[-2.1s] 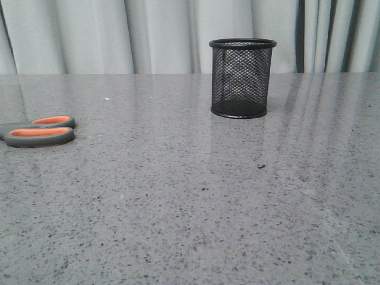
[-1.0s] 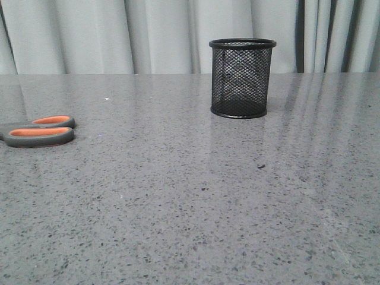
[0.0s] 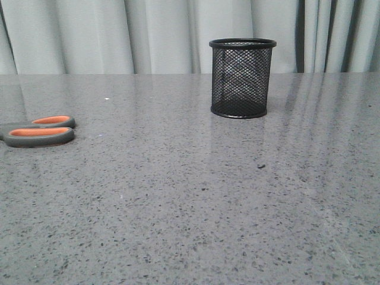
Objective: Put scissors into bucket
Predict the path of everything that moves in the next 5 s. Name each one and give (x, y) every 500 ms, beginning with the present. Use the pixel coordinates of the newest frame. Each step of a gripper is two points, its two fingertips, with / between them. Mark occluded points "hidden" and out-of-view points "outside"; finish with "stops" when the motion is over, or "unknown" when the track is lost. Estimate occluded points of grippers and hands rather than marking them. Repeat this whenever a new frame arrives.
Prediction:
grey and orange scissors: (36, 131) (36, 131) (36, 131) (36, 131) (36, 131) (36, 131) (36, 131) (36, 131) (36, 131) (36, 132) (44, 97)

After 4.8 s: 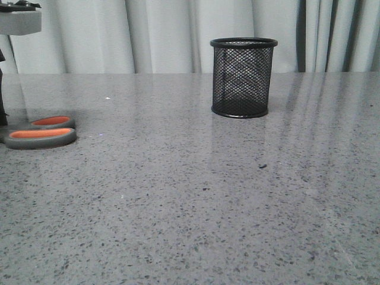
grey and orange scissors: (37, 133) (55, 43) hidden hidden hidden hidden (256, 9) (261, 17) (266, 26) (262, 40) (263, 41)
robot's left gripper: outside (13, 50)/(7, 56) outside outside outside outside outside stops

